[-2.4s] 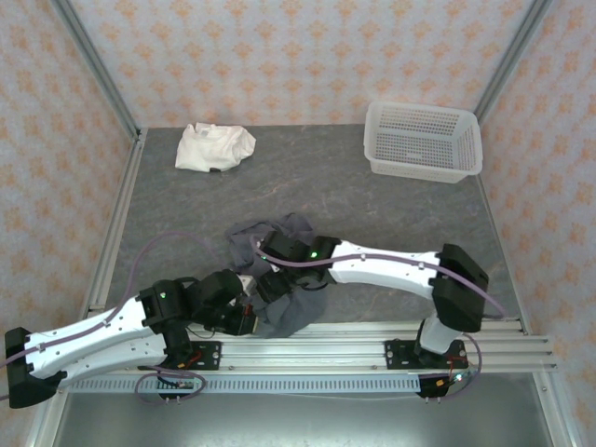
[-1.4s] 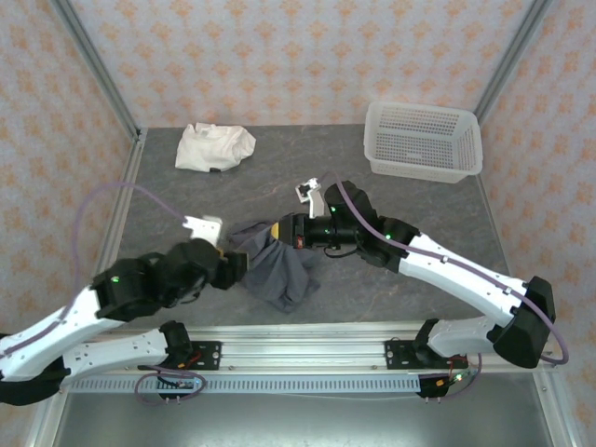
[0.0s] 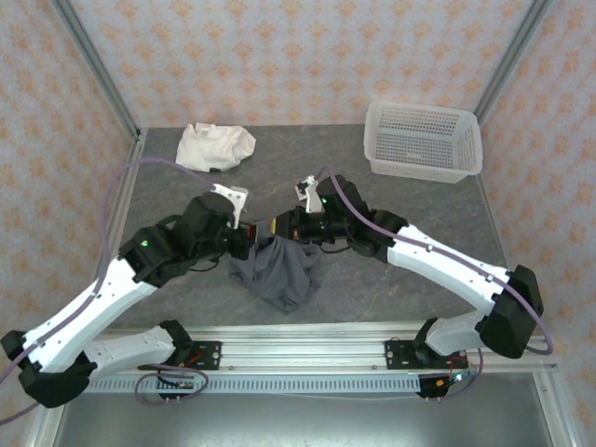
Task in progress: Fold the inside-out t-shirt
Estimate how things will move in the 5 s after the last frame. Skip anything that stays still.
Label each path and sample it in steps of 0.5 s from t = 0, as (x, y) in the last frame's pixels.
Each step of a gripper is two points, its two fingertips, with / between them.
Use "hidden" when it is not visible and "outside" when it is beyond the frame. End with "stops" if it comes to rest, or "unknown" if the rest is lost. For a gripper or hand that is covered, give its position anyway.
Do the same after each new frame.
dark grey t-shirt: (276, 265) (277, 262) (274, 262) (270, 255) (274, 251) (276, 252) (276, 253) (276, 253) (270, 251) stops
robot's left gripper: (254, 229)/(254, 229) (270, 224)/(270, 224) (260, 213)/(260, 213) (227, 202)/(227, 202) (212, 199)/(227, 198) (257, 227)/(274, 230) (257, 203)/(271, 207) (266, 208)/(271, 209) (248, 176)/(248, 176) (244, 179)/(244, 179) (241, 177)/(241, 177)
robot's right gripper: (272, 228)/(274, 229) (289, 247)/(304, 240) (264, 255)/(272, 248) (275, 217)/(275, 217) (274, 184)/(274, 184) (271, 186)/(271, 186) (267, 190)/(267, 190) (268, 188)/(268, 188) (291, 243)/(309, 237) (268, 258)/(297, 245) (323, 240)/(324, 240)

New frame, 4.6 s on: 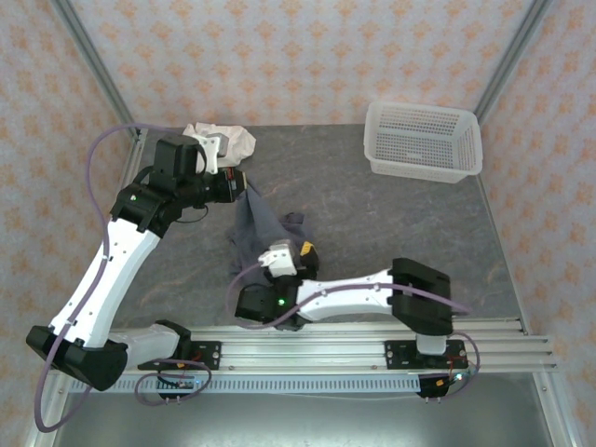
dark grey t-shirt: (269, 251) (269, 251) (271, 252) (272, 252) (272, 252) (270, 252) (271, 254) (276, 260) (276, 263) (271, 254) (259, 234)
robot's left gripper: (244, 179)/(244, 179) (243, 176)/(243, 176) (248, 179)/(248, 179) (252, 176)/(252, 176) (250, 179)/(250, 179) (250, 180)/(250, 180) (211, 179)/(218, 178) (223, 196)/(241, 211) (263, 216)/(270, 229) (263, 200)/(263, 200) (239, 140)/(239, 140)
robot's right gripper: (284, 246)/(306, 243) (322, 234)/(340, 233) (291, 221)/(328, 211) (255, 233)/(291, 219) (256, 230)/(286, 213) (291, 222)/(298, 219) (280, 210)/(280, 210) (279, 220)/(279, 220) (276, 225)/(276, 225) (295, 221)/(304, 215) (271, 259)/(298, 241)

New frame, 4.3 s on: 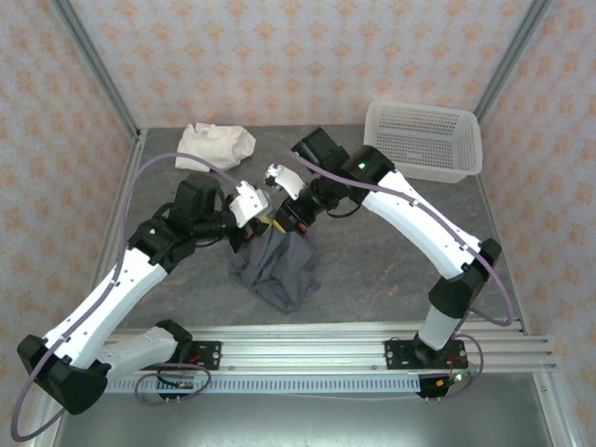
dark grey t-shirt: (276, 263) (264, 242) (252, 221) (244, 207) (256, 220) (267, 233) (267, 233) (267, 233) (266, 232) (264, 225) (264, 224)
robot's left gripper: (271, 220)/(271, 220) (246, 165)/(246, 165) (221, 115)/(221, 115) (170, 83)/(170, 83) (219, 45)/(219, 45) (249, 125)/(279, 128) (202, 187)/(238, 186) (199, 215)/(235, 215) (200, 217)/(236, 216) (259, 291)/(275, 303) (258, 312)/(273, 329)
robot's right gripper: (278, 225)/(278, 225) (294, 240)/(321, 225) (263, 253)/(279, 244) (284, 232)/(285, 232) (311, 185)/(311, 185) (357, 225)/(372, 233) (338, 264)/(351, 267) (328, 273)/(342, 272) (333, 279)/(333, 279) (348, 191)/(348, 191) (344, 199)/(344, 199)

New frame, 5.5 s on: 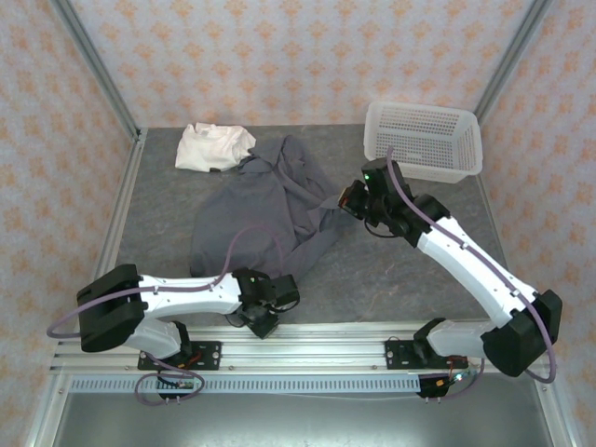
dark grey t-shirt: (264, 223) (279, 202) (294, 174) (331, 145) (317, 159) (321, 133) (293, 65) (285, 156) (297, 201) (296, 208) (296, 215)
robot's left gripper: (259, 321)/(266, 328) (258, 252)/(258, 252) (147, 136)/(147, 136) (111, 86)/(111, 86) (113, 84)/(113, 84) (167, 24)/(167, 24) outside (180, 173)/(180, 173) (185, 245)/(186, 245) (153, 244)/(167, 234) (205, 201)/(205, 201)
robot's right gripper: (345, 198)/(345, 198) (390, 163)/(390, 163) (450, 87)/(450, 87) (541, 5)/(541, 5) outside outside outside (353, 174)/(353, 174) (383, 246)/(383, 246) (423, 228)/(429, 240) (372, 236)/(372, 236)

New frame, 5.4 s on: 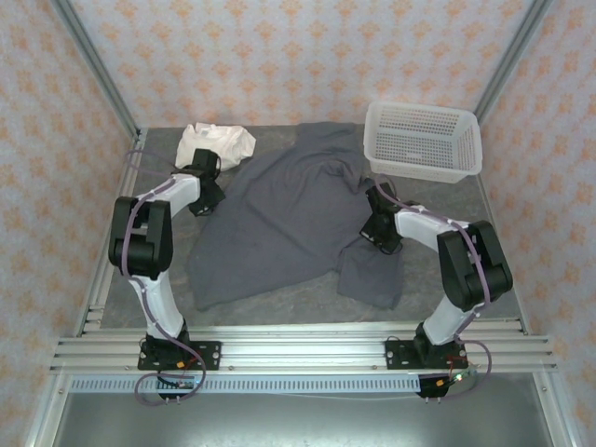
dark grey t-shirt: (295, 221) (301, 223) (305, 224) (305, 224) (305, 224) (305, 224) (306, 227) (306, 232) stops
white plastic basket: (423, 142) (423, 142) (423, 142) (423, 142) (434, 141) (444, 140) stops
robot's left gripper: (207, 204)/(207, 203) (203, 181)/(205, 179) (202, 170)/(207, 165) (221, 206)/(228, 201) (218, 216)/(226, 212) (217, 225)/(225, 220) (207, 262)/(209, 260) (193, 279)/(197, 274) (180, 171)/(193, 160) (197, 164)/(216, 160) (199, 176)/(217, 175)
robot's right gripper: (375, 240)/(375, 240) (380, 269)/(380, 269) (381, 240)/(384, 242) (351, 155)/(351, 155) (375, 143)/(375, 143) (375, 198)/(376, 199) (407, 277)/(407, 277) (417, 274)/(417, 274) (344, 159)/(345, 159) (329, 193)/(338, 196) (337, 206)/(347, 208)

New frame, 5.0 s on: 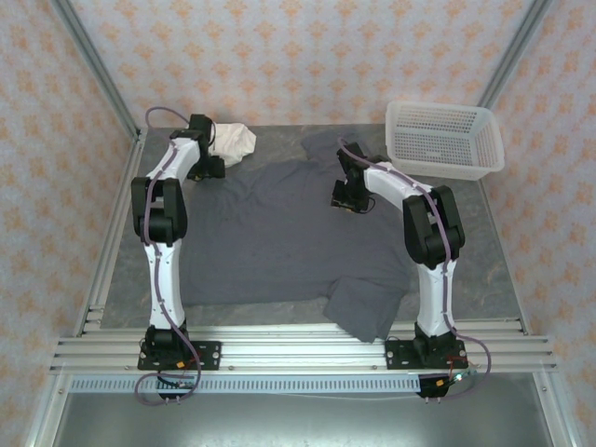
dark grey t-shirt: (302, 234) (302, 234) (311, 236) (311, 236) (311, 236) (311, 236) (311, 236) (311, 236) (311, 236) (313, 238) (316, 241)
folded white garment: (215, 144) (215, 144) (215, 144) (215, 144) (207, 144) (187, 143) (173, 143) stops
robot's left gripper: (199, 176)/(217, 175) (201, 178)/(201, 178) (190, 174)/(199, 170) (258, 126)/(258, 126) (242, 143)/(242, 143) (203, 143)/(203, 143) (203, 120)/(215, 114) (210, 173)/(223, 169) (217, 182)/(217, 182) (210, 182)/(210, 182) (212, 228)/(221, 225)
robot's right gripper: (337, 206)/(347, 208) (367, 222)/(373, 225) (366, 220)/(374, 225) (354, 190)/(364, 196) (355, 183)/(365, 189) (354, 180)/(364, 186) (349, 187)/(360, 192) (347, 200)/(362, 207) (350, 206)/(363, 212) (365, 237)/(371, 241) (318, 154)/(331, 160)

